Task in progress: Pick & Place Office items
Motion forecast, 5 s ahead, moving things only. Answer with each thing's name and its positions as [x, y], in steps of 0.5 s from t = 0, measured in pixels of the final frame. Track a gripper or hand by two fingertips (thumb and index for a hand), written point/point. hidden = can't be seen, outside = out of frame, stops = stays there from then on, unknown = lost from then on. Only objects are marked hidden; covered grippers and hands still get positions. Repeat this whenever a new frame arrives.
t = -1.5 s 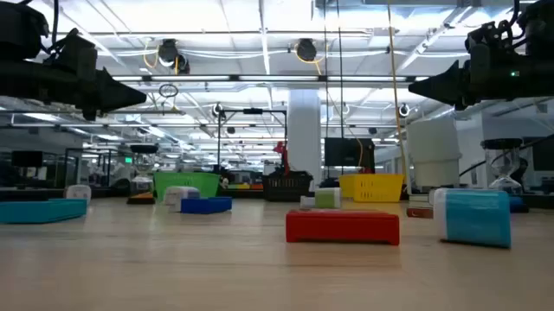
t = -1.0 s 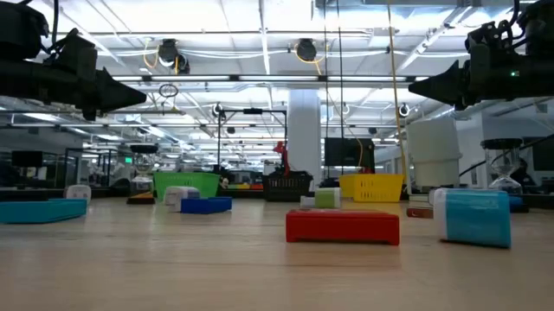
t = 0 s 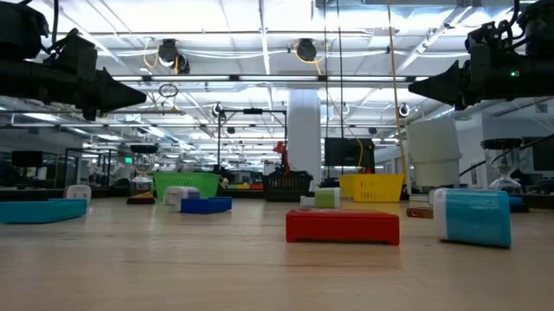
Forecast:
robot's left gripper: [147, 99]/[147, 97] [147, 99]/[147, 97] [147, 96]/[148, 94] [148, 91]/[148, 89] [153, 95]/[152, 95] [158, 87]/[158, 87] [160, 74]/[159, 74] [162, 98]/[162, 98] [162, 98]/[162, 97] [164, 89]/[163, 88] [164, 86]/[164, 85]
robot's right gripper: [411, 104]/[411, 104] [411, 104]/[411, 104] [411, 97]/[411, 97] [411, 75]/[411, 75] [388, 86]/[388, 86] [377, 73]/[377, 73] [371, 52]/[371, 52] [339, 121]/[339, 121] [334, 124]/[336, 128] [335, 119]/[343, 133] [332, 144]/[338, 150]

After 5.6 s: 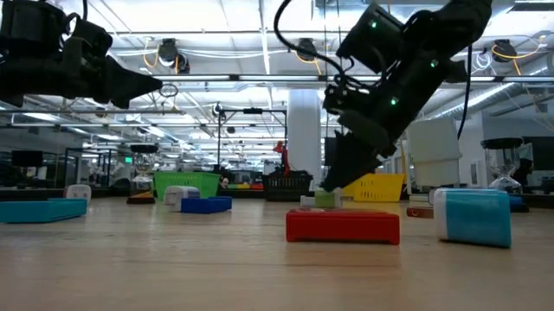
green and white charger: [328, 198] [327, 198] [326, 183] [333, 147] [361, 157] [361, 167] hidden hidden hidden hidden hidden
robot's left gripper: [163, 84]/[163, 84] [162, 83]/[162, 82] [162, 83]/[161, 82] [162, 84]/[161, 83] [162, 87]/[161, 85] [162, 88]/[161, 87] [161, 89]/[160, 88] [161, 89]/[160, 88] [162, 89]/[161, 88] [162, 90]/[161, 88] [154, 117]/[153, 116]
robot's right gripper: [324, 191]/[336, 190] [326, 198]/[333, 196] [328, 194]/[333, 193] [337, 129]/[344, 132] [352, 154]/[360, 154] [358, 170]/[364, 167] [358, 179]/[365, 176] [352, 180]/[361, 177] [360, 165]/[367, 162] [352, 129]/[353, 129] [362, 107]/[362, 107]

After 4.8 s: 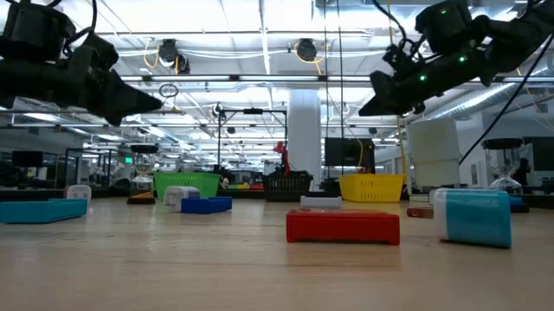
hourglass with orange sand: [143, 175] [143, 175] [143, 175] [143, 175] [143, 175] [143, 175] [143, 175] [142, 175] [158, 143] [181, 142] [189, 159]
robot's left gripper: [162, 106]/[161, 105] [138, 136]/[137, 135] [129, 110]/[130, 107] [124, 119]/[136, 112] [136, 139]/[147, 136] [138, 156]/[147, 155] [141, 156]/[148, 155] [140, 157]/[146, 156] [160, 129]/[167, 126] [181, 132]/[190, 131] [186, 148]/[195, 148]

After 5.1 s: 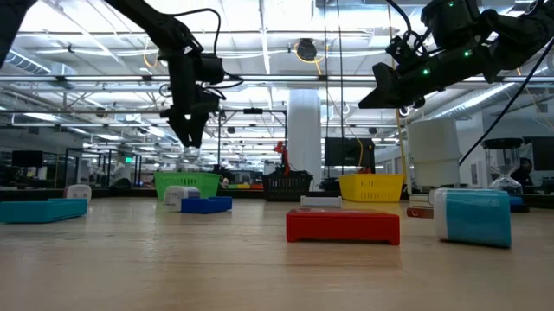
hourglass with orange sand: [190, 162] [190, 173] stops
robot's left gripper: [188, 149]/[198, 150] [187, 157]/[197, 159] [184, 160]/[194, 162] [184, 162]/[194, 164] [184, 163]/[195, 164] [178, 148]/[192, 150] [196, 93]/[200, 89] [220, 81]/[220, 81] [196, 102]/[195, 102] [146, 119]/[132, 116] [113, 152]/[67, 153]
robot's right gripper: [360, 104]/[360, 104] [360, 104]/[360, 104] [359, 104]/[359, 104] [359, 103]/[359, 103] [359, 103]/[359, 103] [359, 104]/[359, 104] [359, 103]/[359, 103] [355, 95]/[355, 95] [359, 87]/[359, 87] stops

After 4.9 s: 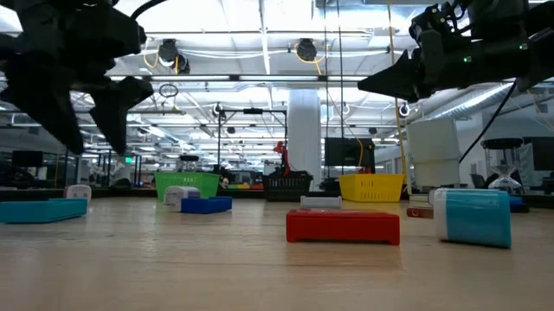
flat teal box: [41, 211] [41, 211] [41, 211] [41, 211] [41, 211] [41, 211] [50, 211] [57, 212] [57, 212] [104, 182] [162, 145]
robot's left gripper: [121, 151]/[80, 151] [102, 170]/[46, 175] [92, 176]/[27, 183] [133, 138]/[83, 141] [47, 178]/[45, 178] [45, 196]/[45, 196] [10, 196]/[10, 196] [46, 194]/[38, 194] [70, 196]/[59, 197] [52, 214]/[44, 216] [114, 164]/[110, 162]

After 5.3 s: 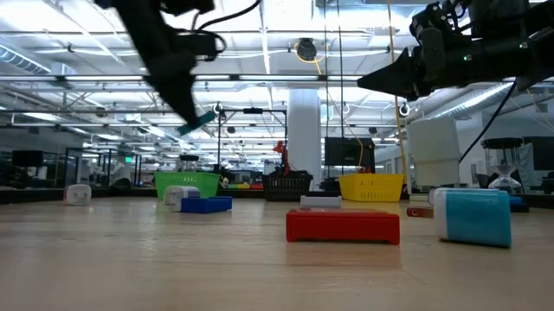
flat teal box: [197, 123] [262, 119] [279, 163] [283, 166] [285, 171] hidden hidden hidden hidden hidden hidden
human hand: outside outside [119, 45]/[43, 17] [146, 91]/[73, 67] [157, 138]/[92, 120] [147, 148]/[125, 127] outside outside outside outside outside
robot's left gripper: [200, 125]/[203, 126] [264, 124]/[267, 125] [277, 163]/[280, 165] [278, 170]/[280, 172] [284, 178]/[286, 180] [282, 178]/[284, 182] [270, 158]/[272, 160] [264, 105]/[264, 105] [216, 101]/[216, 101] [179, 105]/[179, 104] [169, 113]/[169, 113]
robot's right gripper: [358, 81]/[358, 81] [358, 82]/[358, 82] [358, 82]/[358, 82] [358, 81]/[358, 81] [358, 81]/[358, 81] [358, 81]/[358, 81] [358, 83]/[358, 83] [359, 91]/[359, 91] [359, 89]/[359, 89] [358, 88]/[358, 88] [351, 93]/[351, 93]

